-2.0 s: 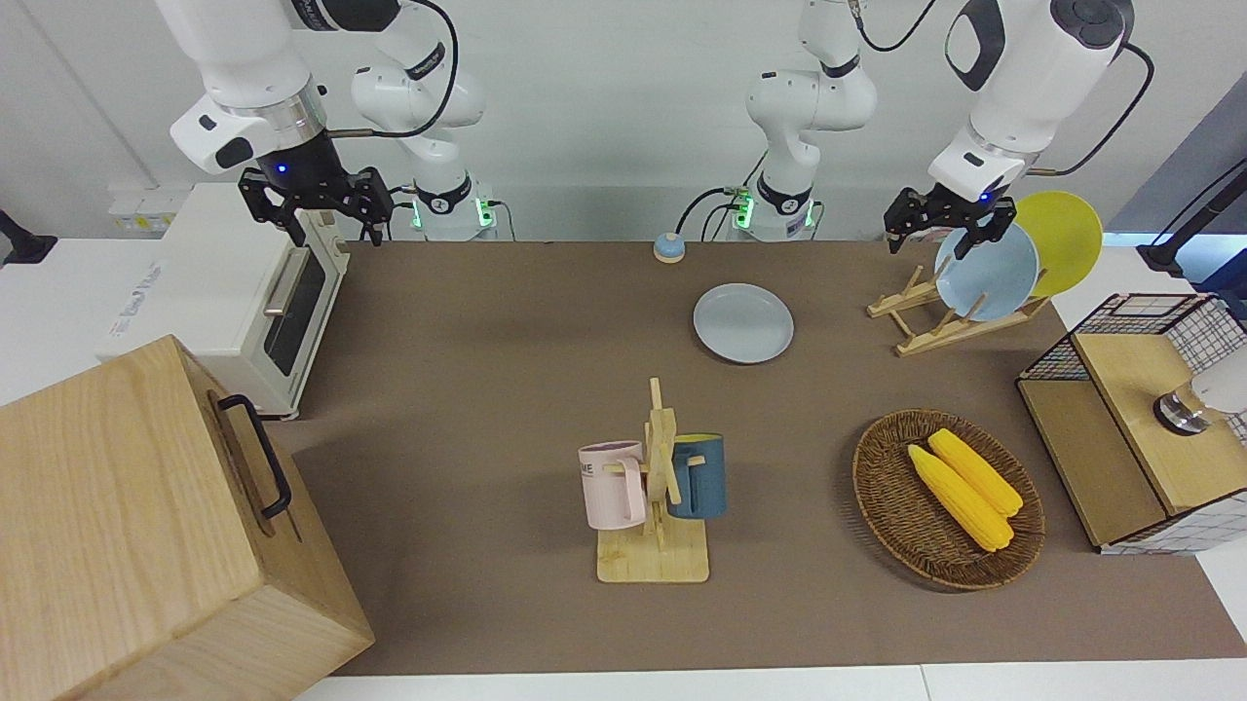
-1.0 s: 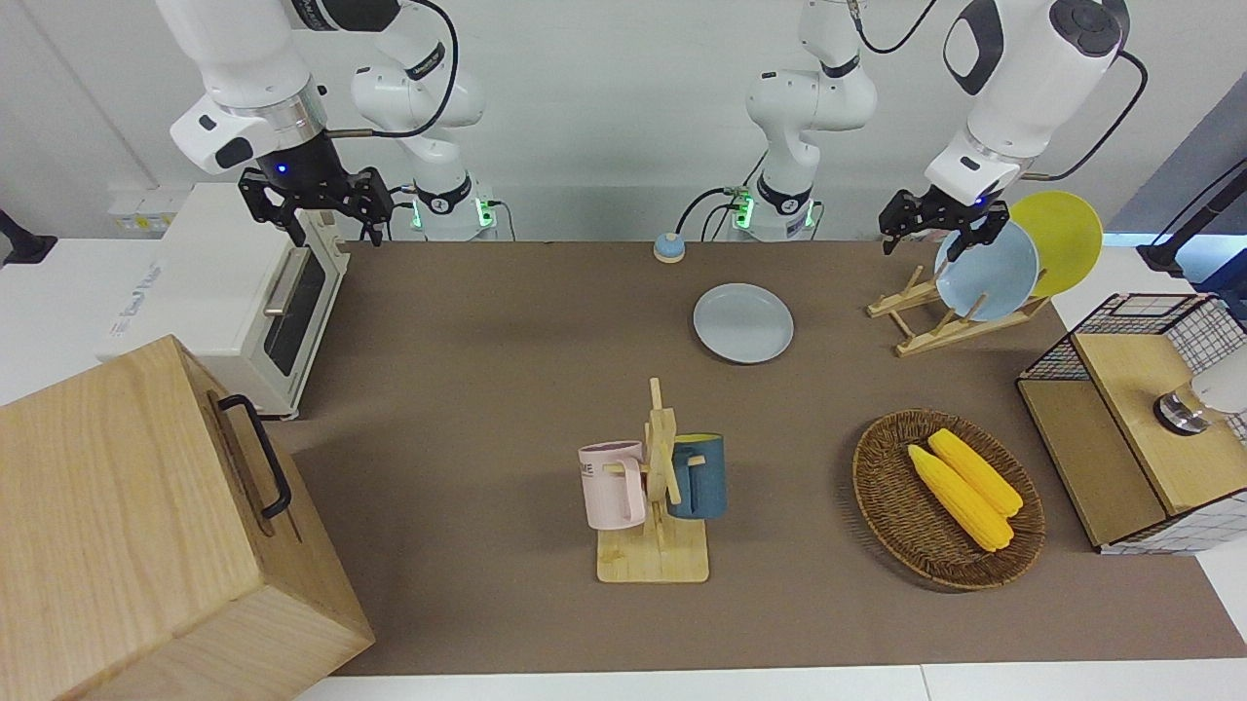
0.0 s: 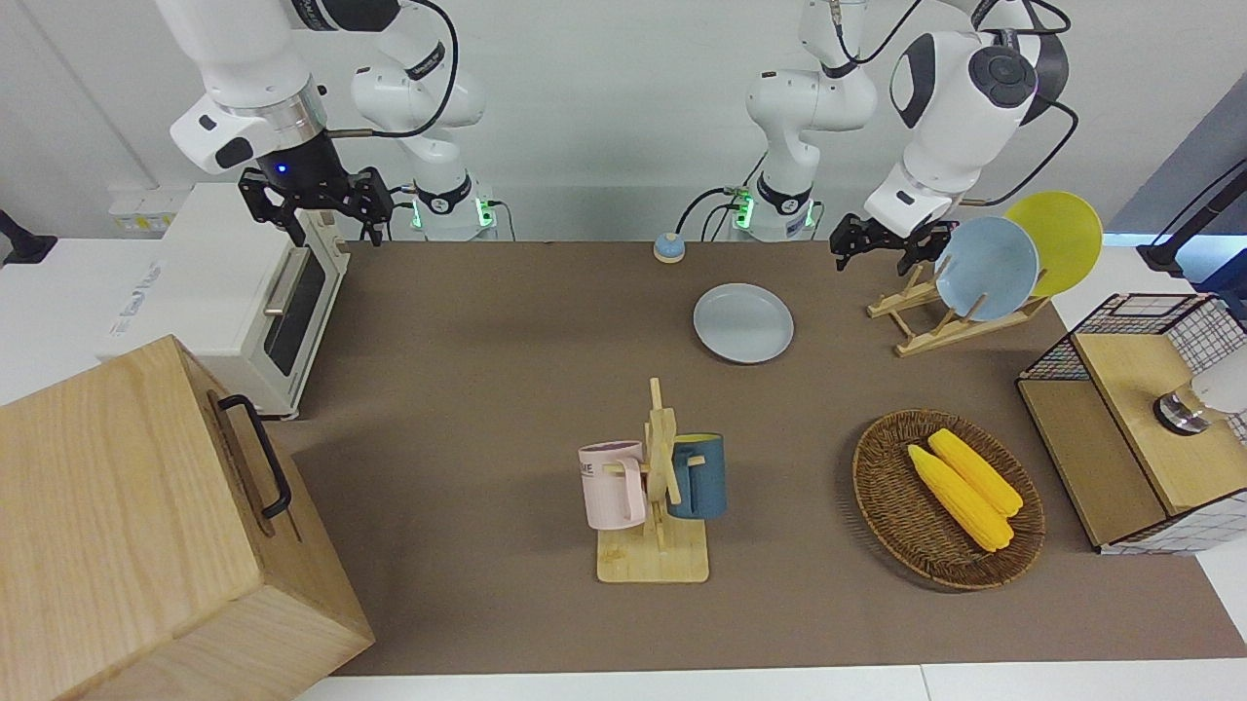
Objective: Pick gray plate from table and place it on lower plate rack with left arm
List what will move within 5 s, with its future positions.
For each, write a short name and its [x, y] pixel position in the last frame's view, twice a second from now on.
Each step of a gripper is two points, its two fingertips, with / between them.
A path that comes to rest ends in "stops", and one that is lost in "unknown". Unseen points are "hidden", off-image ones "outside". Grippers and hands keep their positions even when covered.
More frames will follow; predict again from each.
robot's left gripper: [833, 272]/[889, 276] [809, 290]/[862, 293] [797, 302]/[847, 305] [786, 311]/[833, 314] [769, 317]/[816, 320] [752, 326]/[797, 329] [757, 329]/[791, 331] [774, 331]/[778, 331] [776, 330]/[776, 330] [791, 322]/[792, 322] [816, 287]/[816, 287]

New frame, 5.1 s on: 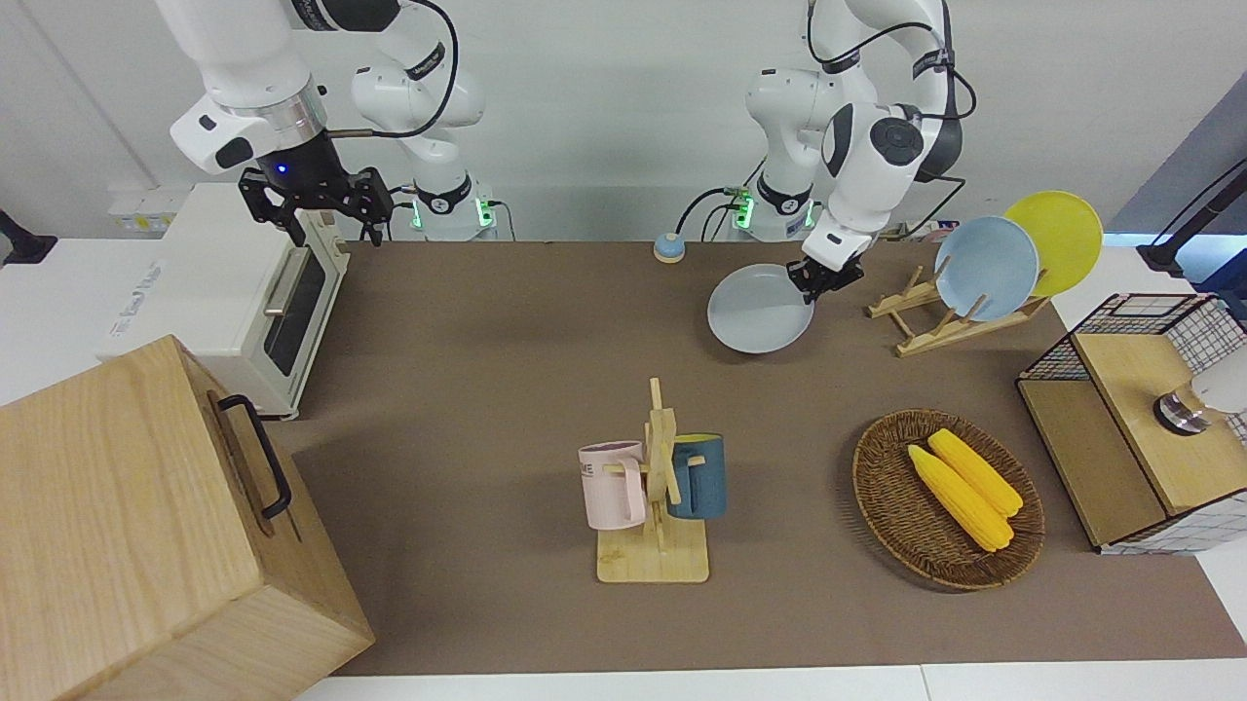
gray plate: [760, 308] [795, 255] [835, 241] [865, 234] [891, 230] [909, 238] [922, 254] [933, 270] [928, 291] stops
robot's left gripper: [820, 281]/[820, 281] [847, 245]/[848, 245] [880, 226]/[881, 226] [926, 207]/[927, 207] [946, 187]/[946, 187] [951, 199]/[951, 199] [957, 204]/[957, 204] [967, 220]/[968, 220] [959, 250]/[960, 249] [948, 262]/[967, 246] [935, 271]/[979, 233]

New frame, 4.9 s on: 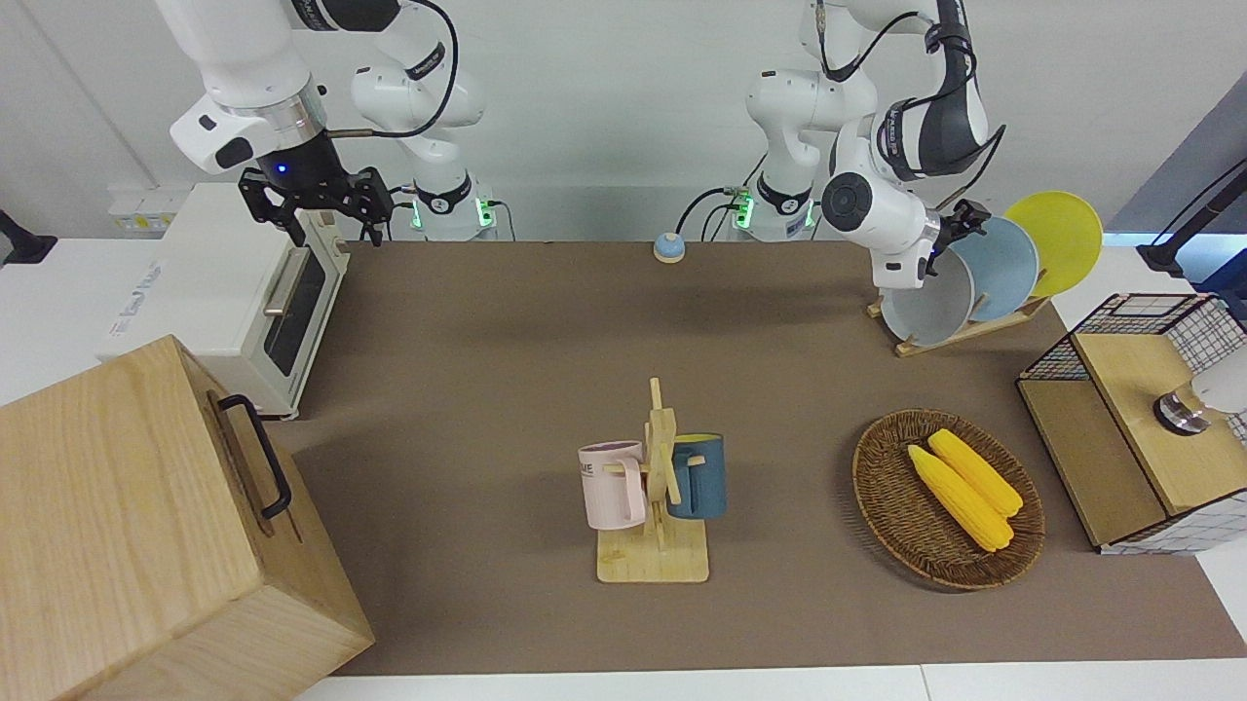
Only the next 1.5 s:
robot's left gripper: [935, 271]/[978, 233] [920, 250]/[974, 216] [855, 229]/[914, 215] [834, 222]/[897, 226]

